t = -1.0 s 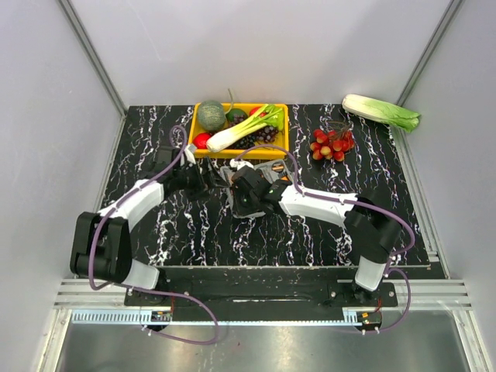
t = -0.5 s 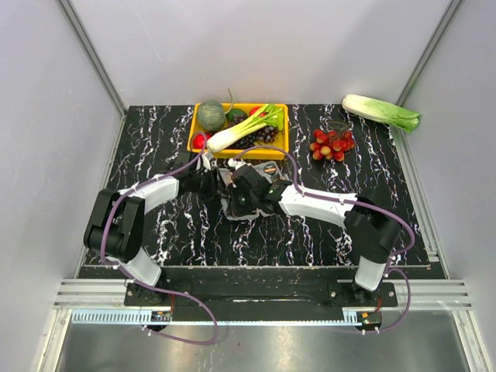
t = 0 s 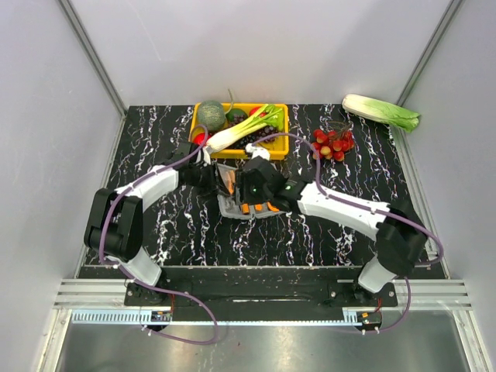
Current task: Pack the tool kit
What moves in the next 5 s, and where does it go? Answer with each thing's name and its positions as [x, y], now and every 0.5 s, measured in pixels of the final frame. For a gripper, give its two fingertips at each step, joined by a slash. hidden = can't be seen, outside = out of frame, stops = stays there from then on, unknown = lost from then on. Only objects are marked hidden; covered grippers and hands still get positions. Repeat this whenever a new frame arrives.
robot's left gripper: [223, 196]/[229, 194] [212, 195]/[219, 194] [209, 191]/[224, 191] [215, 189]/[230, 187] [234, 185]/[246, 183] [238, 188]/[251, 185] [227, 205]/[244, 201] [233, 204]/[245, 201] [235, 204]/[245, 202] [230, 200]/[247, 197] [191, 159]/[217, 155]
robot's right gripper: [233, 197]/[248, 195] [284, 203]/[292, 205] [277, 208]/[285, 210] [273, 207]/[281, 209] [270, 206]/[277, 208] [288, 211]/[296, 214] [263, 186]/[284, 192] [261, 190]/[270, 192] [267, 191]/[267, 191] [264, 188]/[275, 190] [305, 174]/[325, 181]

